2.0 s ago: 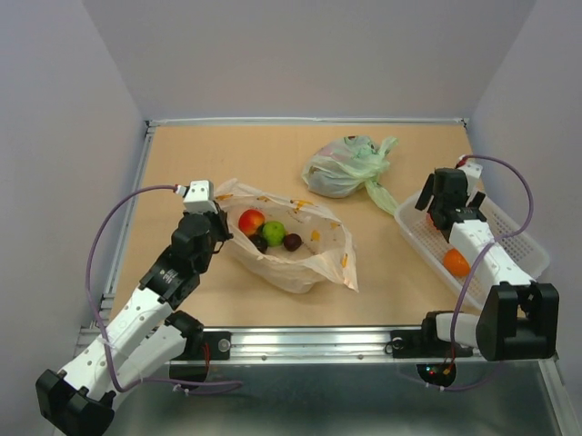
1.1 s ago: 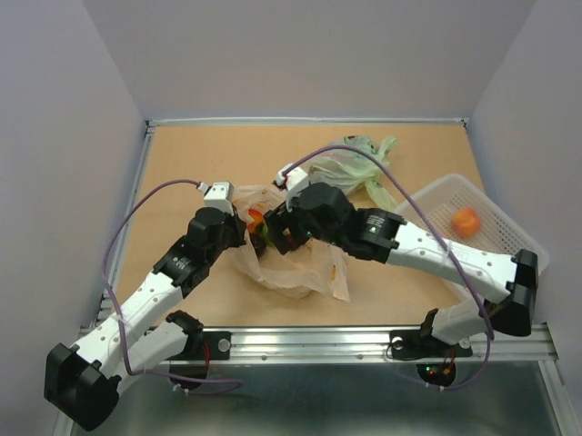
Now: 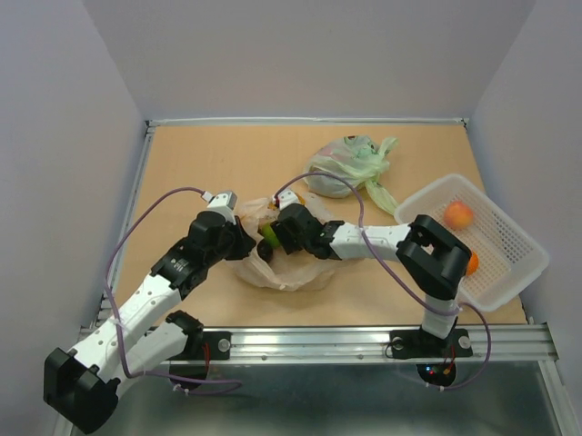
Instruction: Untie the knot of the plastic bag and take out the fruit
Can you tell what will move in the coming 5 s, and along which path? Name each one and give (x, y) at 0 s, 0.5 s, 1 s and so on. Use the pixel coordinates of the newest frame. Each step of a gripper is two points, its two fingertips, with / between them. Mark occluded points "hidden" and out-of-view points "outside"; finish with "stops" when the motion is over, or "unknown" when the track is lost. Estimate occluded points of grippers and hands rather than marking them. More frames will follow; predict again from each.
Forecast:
beige plastic bag with banana print: (286, 242) (286, 241) (292, 240) (298, 239) (298, 236) (297, 233) (338, 243) (337, 250) (329, 254) (327, 252) (326, 246)
red apple: hidden hidden hidden hidden hidden hidden (316, 223) (316, 243) (315, 241) stops
round green fruit: (271, 234) (269, 234) (270, 234) (270, 234) (270, 234) (270, 234) (319, 228) (339, 242) hidden hidden hidden
round black fruit: (264, 250) (263, 250) (263, 249) (263, 248) (263, 246) (263, 242) (305, 243) (345, 254) (349, 259) hidden hidden
robot's left gripper: (254, 242)/(254, 242) (252, 241)/(252, 241) (250, 239)/(250, 239) (250, 238)/(250, 238) (248, 233)/(248, 233) (247, 227)/(247, 227) (313, 206)/(313, 206) (283, 236)/(283, 236) (282, 244)/(282, 244) (284, 244)/(284, 244) (288, 238)/(288, 238)
robot's right gripper: (286, 240)/(302, 229) (285, 240)/(299, 230) (282, 216)/(296, 205) (395, 157)/(414, 160) (427, 204)/(456, 218) (403, 179)/(434, 185) (353, 186)/(379, 177) (315, 223)/(333, 206) (308, 259)/(331, 246) (307, 244)/(335, 235) (299, 232)/(326, 225)

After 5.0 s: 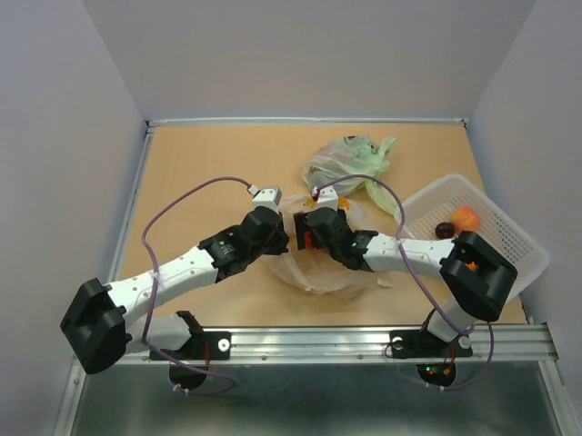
beige plastic bag with banana print: (326, 246) (316, 241) (307, 236) (302, 234) (294, 233) (294, 233) (295, 234) (296, 235) (296, 237) (292, 235) (292, 235)
red apple: (314, 239) (307, 233) (301, 227) (343, 166) (419, 197) (429, 225) (422, 229) (420, 228) (419, 228) (419, 228) hidden
round green fruit: hidden hidden (327, 237) (317, 232) (306, 232) (304, 232) (304, 232) (305, 233) hidden (304, 233) (301, 231)
round black fruit: hidden hidden (336, 243) (332, 244) (323, 243) (321, 243) (321, 244) (321, 245) hidden (320, 243) hidden
robot's left gripper: (288, 238)/(288, 238) (282, 236)/(282, 236) (255, 219)/(255, 219) (242, 215)/(242, 215) (229, 214)/(229, 214) (232, 215)/(232, 215) (238, 219)/(238, 219) (241, 220)/(241, 220) (242, 221)/(242, 221) (244, 224)/(244, 224) (246, 227)/(246, 227)
robot's right gripper: (299, 232)/(327, 225) (302, 234)/(317, 229) (296, 225)/(310, 215) (337, 163)/(357, 157) (430, 182)/(449, 190) (424, 195)/(454, 210) (402, 167)/(433, 173) (280, 223)/(304, 203) (265, 244)/(287, 222) (289, 225)/(312, 210) (292, 234)/(309, 222)

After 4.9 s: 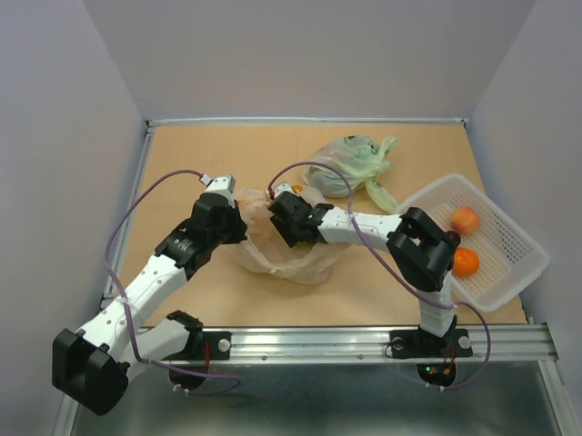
beige plastic bag with banana print: (291, 235) (294, 233) (298, 230) (301, 228) (301, 227) (301, 227) (301, 226) (299, 226) (298, 226) (298, 236) (311, 246)
round green fruit: (303, 234) (295, 217) (281, 193) hidden (448, 202) (445, 213) hidden (454, 216) stops
peach: (465, 220) (465, 220) (465, 220) hidden (463, 221) (469, 229) hidden (474, 234) stops
robot's left gripper: (246, 226)/(246, 226) (245, 226)/(245, 226) (246, 226)/(246, 226) (243, 222)/(243, 222) (241, 223)/(241, 223) (239, 223)/(239, 223) (241, 215)/(241, 215) (240, 215)/(240, 215) (239, 215)/(239, 215) (240, 212)/(240, 212) (260, 235)/(260, 235)
robot's right gripper: (293, 235)/(309, 223) (283, 223)/(300, 208) (271, 200)/(288, 181) (360, 144)/(387, 139) (445, 189)/(467, 199) (437, 188)/(467, 203) (370, 164)/(401, 161) (262, 235)/(282, 212) (274, 233)/(290, 220) (315, 256)/(339, 245) (320, 258)/(344, 250)

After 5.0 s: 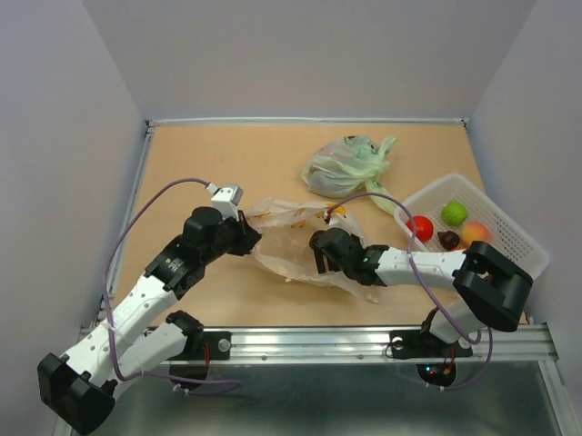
beige plastic bag with banana print: (311, 246) (321, 240) (326, 236) (324, 234) (319, 227) (309, 219) (293, 220) (284, 218) (281, 214) (270, 211) (242, 202)
round black fruit: (319, 241) (324, 234) hidden hidden hidden (283, 236) (283, 216) (352, 156) hidden (443, 223) (444, 224)
robot's left gripper: (260, 235)/(260, 235) (273, 249)/(273, 249) (273, 248)/(273, 248) (272, 247)/(272, 247) (265, 245)/(265, 245) (249, 221)/(249, 221) (233, 222)/(233, 222) (223, 222)/(223, 222) (216, 217)/(216, 217) (208, 201)/(208, 201) (173, 194)/(173, 194)
robot's right gripper: (320, 257)/(344, 250) (311, 250)/(334, 244) (318, 236)/(342, 234) (319, 228)/(338, 229) (302, 228)/(320, 225) (277, 251)/(289, 240) (273, 235)/(284, 222) (333, 161)/(355, 156) (423, 183)/(443, 192) (428, 205)/(455, 223) (450, 184)/(479, 205)

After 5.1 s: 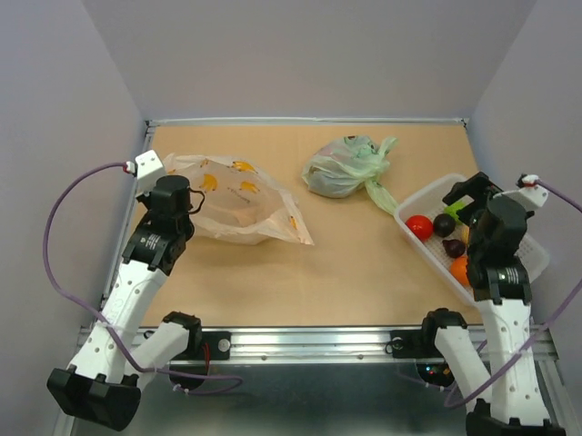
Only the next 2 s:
beige plastic bag with banana print: (236, 200) (195, 207) (178, 213) (174, 213) (174, 211)
robot's left gripper: (165, 196)/(166, 195) (127, 216)/(158, 195) (99, 231)/(132, 207) (95, 262)/(127, 243) (102, 269)/(133, 252)
robot's right gripper: (458, 183)/(487, 204) (483, 199)/(519, 217) (487, 223)/(525, 235) (499, 252)/(537, 261) (489, 261)/(526, 268)

